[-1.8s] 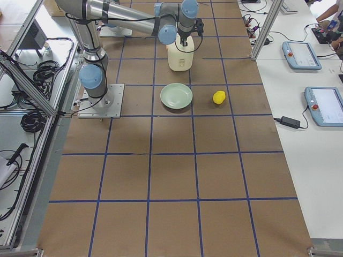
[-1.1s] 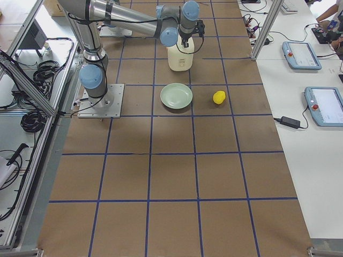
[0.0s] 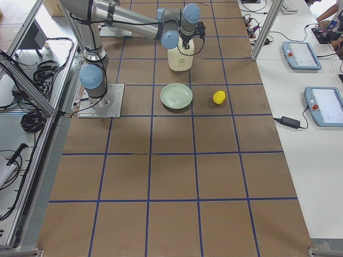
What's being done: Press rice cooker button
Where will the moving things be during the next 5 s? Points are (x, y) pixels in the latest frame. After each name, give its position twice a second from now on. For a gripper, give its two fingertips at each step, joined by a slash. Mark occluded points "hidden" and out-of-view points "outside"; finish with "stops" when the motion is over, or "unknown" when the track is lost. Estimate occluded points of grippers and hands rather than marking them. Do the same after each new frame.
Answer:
cream rice cooker: (180, 52) (180, 52) (180, 49) (180, 45) (180, 43) stops
robot gripper: (186, 49)/(188, 49) (186, 50)/(188, 50) (187, 47)/(188, 47) (187, 45)/(189, 45) (188, 43)/(190, 43) stops

